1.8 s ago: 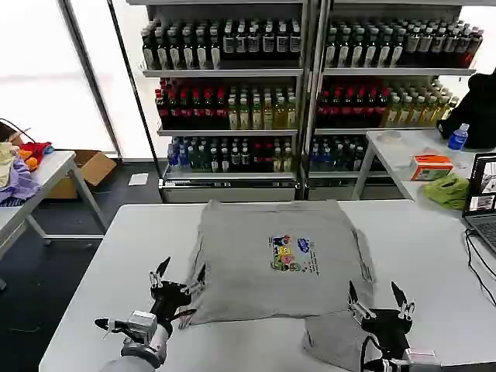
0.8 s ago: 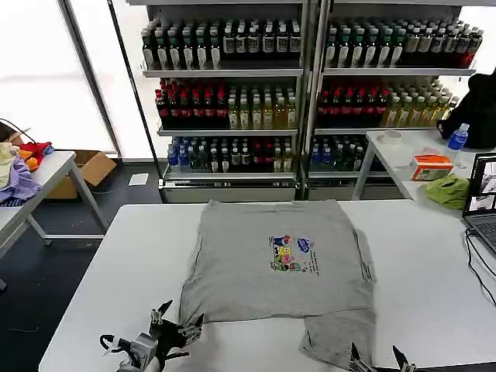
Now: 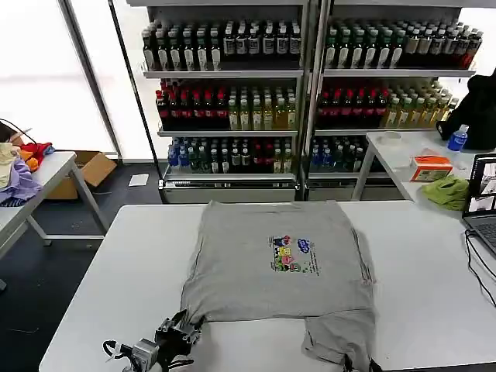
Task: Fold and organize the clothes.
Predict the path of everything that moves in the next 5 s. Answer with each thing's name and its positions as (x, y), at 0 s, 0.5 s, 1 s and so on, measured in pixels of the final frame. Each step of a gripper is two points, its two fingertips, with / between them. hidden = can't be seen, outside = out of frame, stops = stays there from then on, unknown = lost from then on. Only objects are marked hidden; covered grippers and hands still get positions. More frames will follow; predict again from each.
gray printed T-shirt: (284, 268) (284, 268) (284, 263) (282, 249) (279, 240) stops
robot's left gripper: (196, 321)/(197, 321) (199, 321)/(199, 321) (200, 290)/(200, 290) (203, 253)/(203, 253) (207, 245)/(207, 245) (206, 242)/(206, 242) (186, 237)/(210, 239) (180, 241)/(205, 243) (179, 245)/(205, 248) (180, 250)/(201, 253) (189, 259)/(189, 259)
robot's right gripper: (359, 363)/(359, 363) (361, 354)/(361, 354) (363, 295)/(363, 295) (361, 248)/(361, 248) (350, 236)/(350, 236) (342, 237)/(342, 237) (327, 220)/(351, 227) (334, 221)/(359, 230) (354, 248)/(382, 255) (362, 260)/(391, 264) (357, 271)/(374, 273)

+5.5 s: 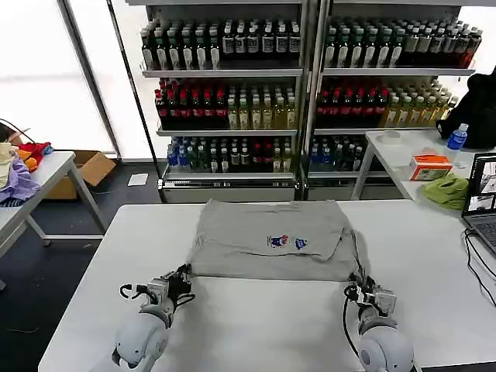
gray printed T-shirt: (276, 242) (277, 245) (280, 262) (285, 277) (291, 284) stops
robot's left gripper: (190, 269)/(190, 269) (188, 277)/(188, 277) (184, 300)/(184, 300) (184, 320)/(184, 320) (173, 321)/(203, 329) (177, 297)/(207, 303) (191, 255)/(218, 260) (204, 227)/(227, 233) (208, 220)/(229, 225) (203, 223)/(224, 228) (214, 230)/(214, 230)
robot's right gripper: (359, 277)/(359, 277) (364, 280)/(364, 280) (371, 293)/(371, 293) (386, 321)/(386, 321) (376, 326)/(411, 328) (395, 286)/(431, 291) (378, 238)/(409, 241) (346, 219)/(371, 219) (338, 216)/(362, 216) (335, 218)/(358, 218) (341, 221)/(345, 221)

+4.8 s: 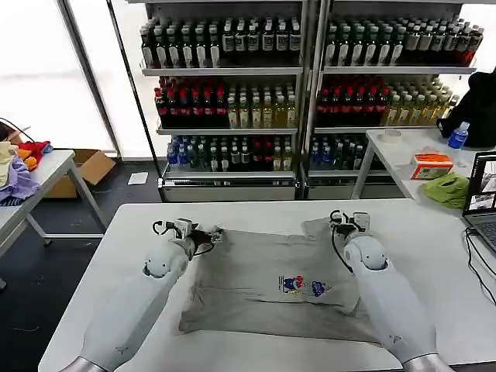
gray printed T-shirt: (291, 284) (286, 282) (284, 281) (284, 280) (284, 280) (284, 291) (285, 297) (287, 299) (290, 301) stops
robot's left gripper: (207, 225)/(220, 228) (212, 234)/(212, 234) (217, 238)/(217, 238) (212, 227)/(212, 227) (209, 229)/(209, 229) (209, 251)/(209, 251) (211, 268)/(211, 268) (198, 270)/(222, 277) (192, 268)/(217, 275) (188, 274)/(214, 279) (198, 277)/(215, 278)
robot's right gripper: (334, 219)/(356, 219) (345, 225)/(345, 225) (345, 227)/(345, 227) (351, 210)/(351, 210) (355, 216)/(355, 216) (366, 247)/(366, 247) (369, 276)/(369, 276) (372, 286)/(373, 286) (363, 287)/(392, 290) (383, 260)/(417, 265) (384, 252)/(419, 257)

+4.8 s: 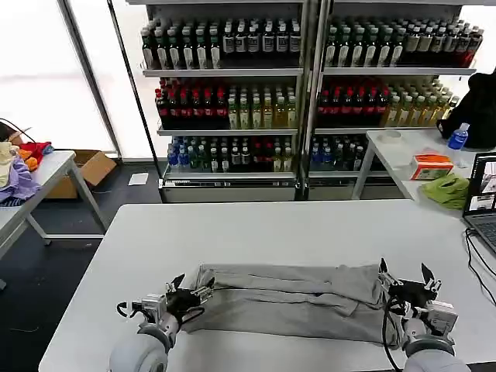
gray printed T-shirt: (291, 302) (291, 302) (242, 293) (193, 284) (143, 274) (172, 282) (188, 284) (193, 285) (197, 285) stops
robot's left gripper: (190, 274)/(216, 277) (209, 286)/(209, 286) (209, 290)/(209, 290) (130, 259)/(130, 259) (77, 231)/(77, 231) (175, 266)/(175, 266) (215, 270)/(215, 270) (225, 267)/(226, 268) (226, 268)/(251, 273) (228, 254)/(252, 254) (167, 247)/(193, 247)
robot's right gripper: (384, 254)/(419, 259) (385, 247)/(420, 251) (385, 241)/(420, 244) (381, 233)/(415, 236) (385, 234)/(420, 238) (393, 246)/(429, 251) (390, 253)/(425, 259) (389, 257)/(425, 263) (387, 259)/(423, 264) (384, 256)/(419, 262) (378, 251)/(411, 256)

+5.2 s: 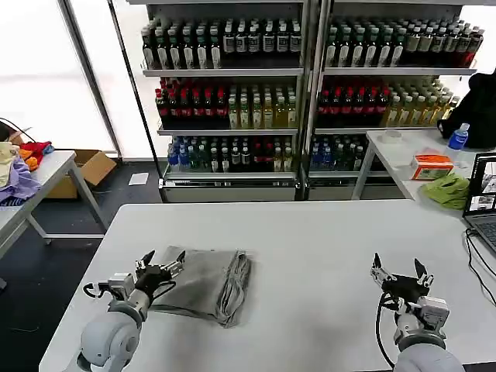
gray printed T-shirt: (198, 285) (198, 285) (199, 285) (196, 284) (119, 270) (108, 263) (163, 264) (211, 274) (224, 279) stops
robot's left gripper: (159, 251)/(185, 251) (155, 264)/(180, 264) (174, 273)/(174, 273) (170, 270)/(170, 270) (86, 248)/(86, 248) (90, 233)/(90, 233) (197, 242)/(197, 242) (226, 246)/(251, 248) (222, 244)/(247, 246) (181, 241)/(208, 241) (160, 243)/(187, 242)
robot's right gripper: (378, 250)/(412, 254) (378, 249)/(411, 253) (380, 249)/(414, 254) (381, 244)/(415, 249) (378, 240)/(411, 245) (385, 243)/(419, 249) (388, 256)/(423, 262) (384, 259)/(418, 265) (351, 260)/(382, 264) (290, 263)/(315, 264) (260, 266)/(282, 265)

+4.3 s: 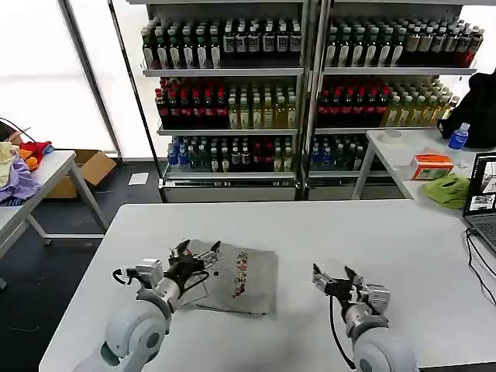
gray printed T-shirt: (226, 279) (227, 278) (228, 278) (229, 277) (261, 270) (293, 263) (302, 262) stops
robot's left gripper: (194, 239)/(220, 240) (166, 243)/(193, 242) (156, 243)/(184, 241) (159, 246)/(186, 244) (161, 246)/(189, 245) (164, 248)/(191, 247) (166, 243)/(194, 241) (171, 251)/(198, 250) (172, 252)/(199, 252) (171, 244)/(198, 243) (163, 238)/(191, 237)
robot's right gripper: (311, 261)/(338, 263) (269, 264)/(293, 263) (265, 270)/(265, 270) (272, 272)/(272, 272) (305, 264)/(305, 264) (321, 250)/(345, 247) (333, 230)/(360, 227) (321, 261)/(346, 260) (316, 274)/(341, 275) (369, 227)/(400, 227) (397, 218)/(433, 217)

